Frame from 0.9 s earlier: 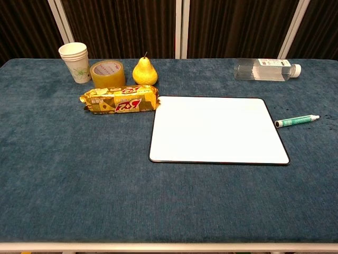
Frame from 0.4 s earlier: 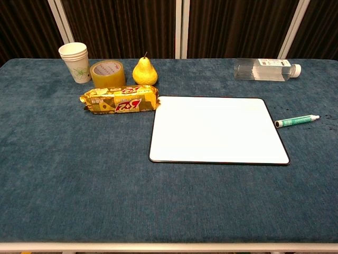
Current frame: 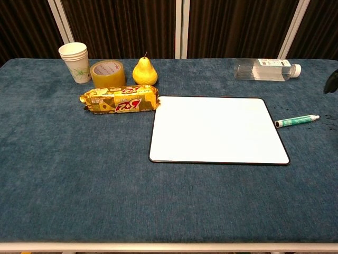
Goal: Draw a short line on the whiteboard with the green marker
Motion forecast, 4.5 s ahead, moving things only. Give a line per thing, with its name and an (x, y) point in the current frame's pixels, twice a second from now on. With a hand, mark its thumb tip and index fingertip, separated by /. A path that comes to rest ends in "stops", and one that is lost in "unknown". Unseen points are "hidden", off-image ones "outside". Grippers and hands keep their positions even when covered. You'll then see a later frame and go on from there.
green marker: (297, 121) (297, 121) (295, 120) (247, 105) (206, 97) (190, 102) (200, 97) (243, 93) (284, 105) (304, 116)
five-fingered robot hand: (337, 108)/(325, 93) (292, 126)/(287, 112) (288, 126)/(284, 118) (240, 103)/(240, 96) (200, 88)/(205, 82) (185, 92)/(190, 87) (195, 86)/(201, 80) (235, 90)/(236, 83) (276, 109)/(272, 102) (297, 123)/(292, 115)

